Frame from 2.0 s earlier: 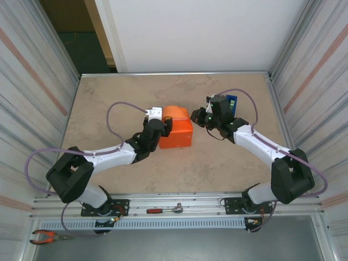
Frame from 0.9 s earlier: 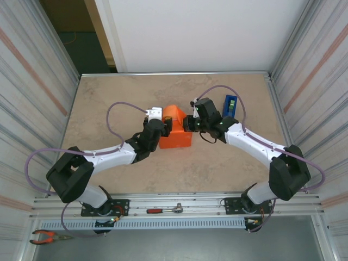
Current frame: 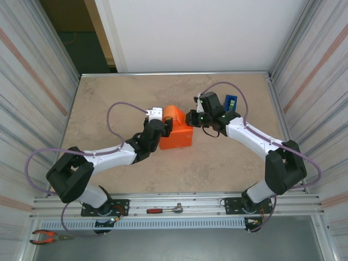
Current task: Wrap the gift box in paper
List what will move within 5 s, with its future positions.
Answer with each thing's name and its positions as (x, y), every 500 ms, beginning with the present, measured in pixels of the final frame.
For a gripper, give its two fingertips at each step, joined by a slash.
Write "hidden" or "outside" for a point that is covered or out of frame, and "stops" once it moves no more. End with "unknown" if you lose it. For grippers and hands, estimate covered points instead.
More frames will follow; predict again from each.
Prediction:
robot's left gripper: (156, 117)/(168, 118) (156, 117)/(168, 118) (156, 117)/(168, 118) (156, 117)/(168, 118) (156, 117)/(168, 118) (155, 117)/(168, 118) (155, 118)/(168, 119) (141, 106)/(145, 105) (155, 119)/(156, 119) (154, 122)/(157, 121) (160, 126)/(163, 126)
robot's right gripper: (186, 119)/(186, 119) (178, 121)/(178, 121) (175, 124)/(175, 123) (199, 109)/(199, 109) (189, 116)/(189, 116) (184, 118)/(184, 118) (181, 122)/(181, 122) (180, 121)/(180, 121) stops

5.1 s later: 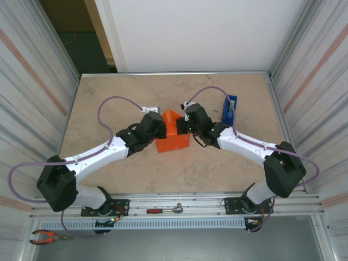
robot's left gripper: (160, 126)/(163, 126) (161, 122)/(166, 122) (163, 123)/(172, 122) (164, 122)/(174, 124) (164, 122)/(174, 124) (164, 122)/(174, 124) (164, 122)/(173, 123) stops
robot's right gripper: (178, 122)/(178, 122) (179, 123)/(179, 123) (178, 124)/(179, 124) (179, 124)/(179, 124) (185, 122)/(185, 122) (190, 103)/(190, 103) (171, 116)/(171, 116) (174, 119)/(175, 119) (176, 120)/(176, 120) (178, 122)/(179, 122) (179, 123)/(179, 123)

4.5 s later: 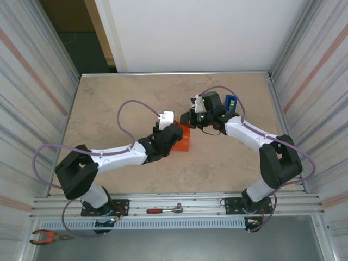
robot's left gripper: (163, 124)/(172, 125) (161, 123)/(171, 124) (158, 100)/(165, 100) (172, 110)/(174, 111) (172, 113)/(172, 113) (152, 113)/(152, 113) (163, 120)/(163, 120) (172, 124)/(173, 125) (161, 98)/(162, 98) (173, 103)/(173, 103) (174, 114)/(174, 114)

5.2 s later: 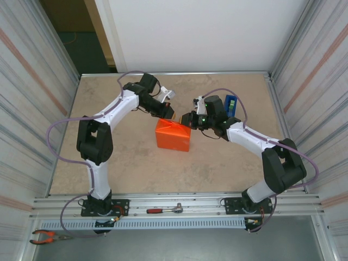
robot's left gripper: (174, 118)/(174, 118) (173, 121)/(173, 122) (171, 124)/(172, 124) (171, 126)/(171, 127) (171, 132)/(171, 132) (170, 133)/(170, 133) (170, 134)/(170, 134) (168, 130)/(168, 130) (169, 129)/(169, 129) (169, 135)/(169, 135) (169, 136)/(169, 136)
robot's right gripper: (180, 121)/(180, 121) (179, 122)/(180, 122) (179, 122)/(179, 122) (179, 122)/(179, 122) (178, 122)/(178, 122) (179, 124)/(180, 124) (175, 131)/(175, 131) (175, 133)/(175, 133) (175, 131)/(175, 131) (174, 130)/(175, 130) (173, 126)/(173, 126)

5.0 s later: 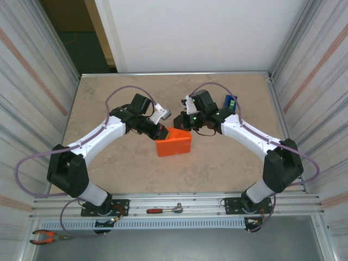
robot's right gripper: (173, 125)/(173, 126) (174, 134)/(174, 134) (174, 134)/(174, 134) (175, 133)/(175, 133) (203, 99)/(207, 101) (241, 98)/(244, 105) (238, 104)/(241, 110) (231, 109)/(233, 114) (231, 110)/(232, 113) (231, 111)/(231, 112) (231, 109)/(231, 109)

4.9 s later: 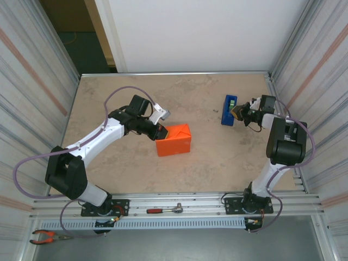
robot's right gripper: (231, 110)/(231, 111) (230, 109)/(230, 109) (230, 115)/(230, 115) (230, 120)/(230, 120) (229, 122)/(229, 122) (228, 122)/(228, 123) (224, 127)/(224, 127) (212, 119)/(212, 120) (185, 126)/(185, 127) (176, 131)/(177, 131) (175, 133)/(175, 133)

